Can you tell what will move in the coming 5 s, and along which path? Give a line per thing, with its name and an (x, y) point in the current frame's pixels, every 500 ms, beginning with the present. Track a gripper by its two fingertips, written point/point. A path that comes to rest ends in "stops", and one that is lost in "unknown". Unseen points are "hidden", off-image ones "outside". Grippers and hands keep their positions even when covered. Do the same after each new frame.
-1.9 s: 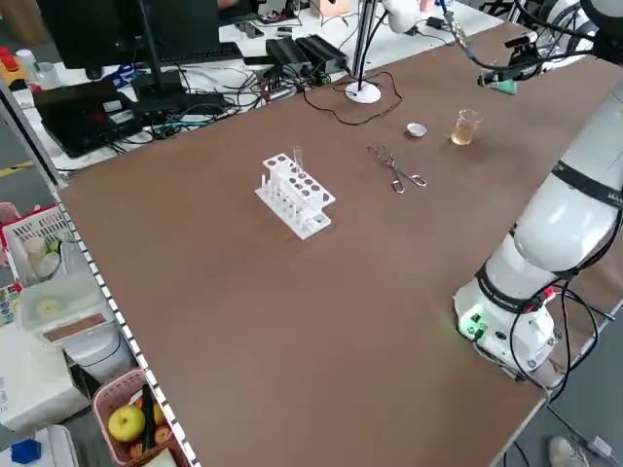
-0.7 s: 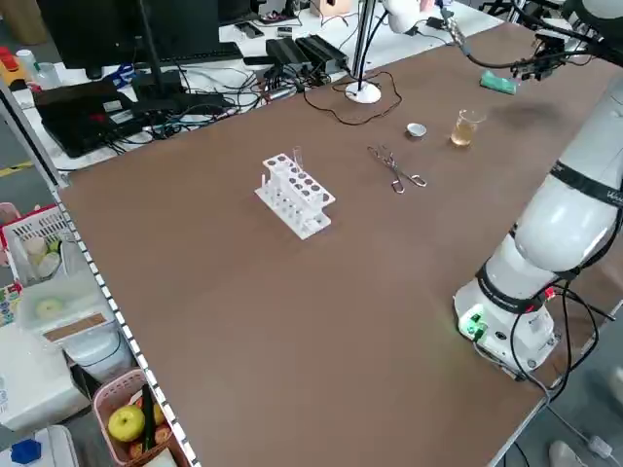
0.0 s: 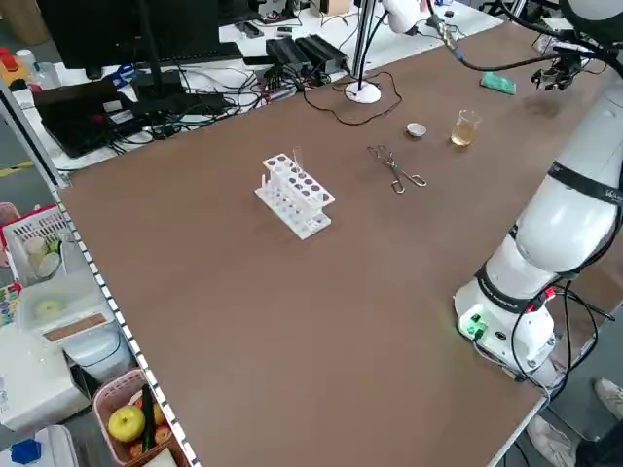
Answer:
small clear glass beaker: (542, 83) (541, 88) (541, 93) (541, 96) (542, 98) (543, 98) (543, 98) (544, 98) stops
robot's left gripper: (357, 5)/(326, 11) outside/(325, 1) outside outside outside outside (355, 2)/(324, 7) (356, 2)/(325, 8) (356, 1)/(325, 7) outside/(333, 4) (360, 0)/(329, 5)
robot's right gripper: (537, 88)/(545, 90) (535, 91)/(544, 93) (533, 97)/(541, 100) (533, 100)/(542, 103) (534, 101)/(542, 104) (533, 101)/(543, 105) (532, 101)/(544, 105) (531, 99)/(546, 105) (530, 96)/(551, 104) (532, 94)/(553, 101) (535, 93)/(557, 99)

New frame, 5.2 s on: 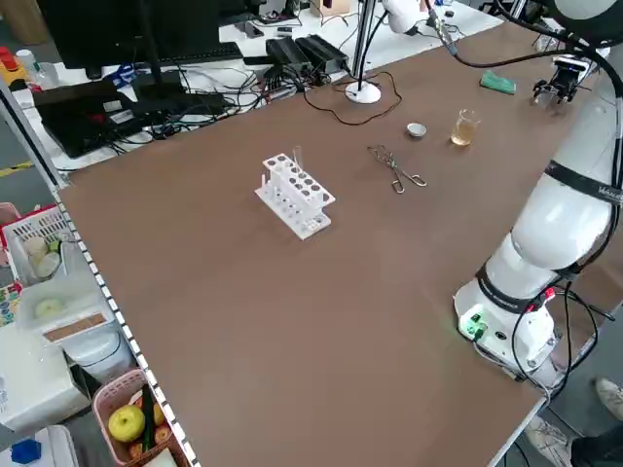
robot's right gripper: (537, 94)/(559, 101) (542, 95)/(565, 101) (543, 92)/(566, 97) (541, 87)/(565, 91) (543, 76)/(567, 78) (536, 52)/(561, 49) (527, 30)/(550, 24) (532, 11)/(549, 1) (543, 7)/outside outside outside

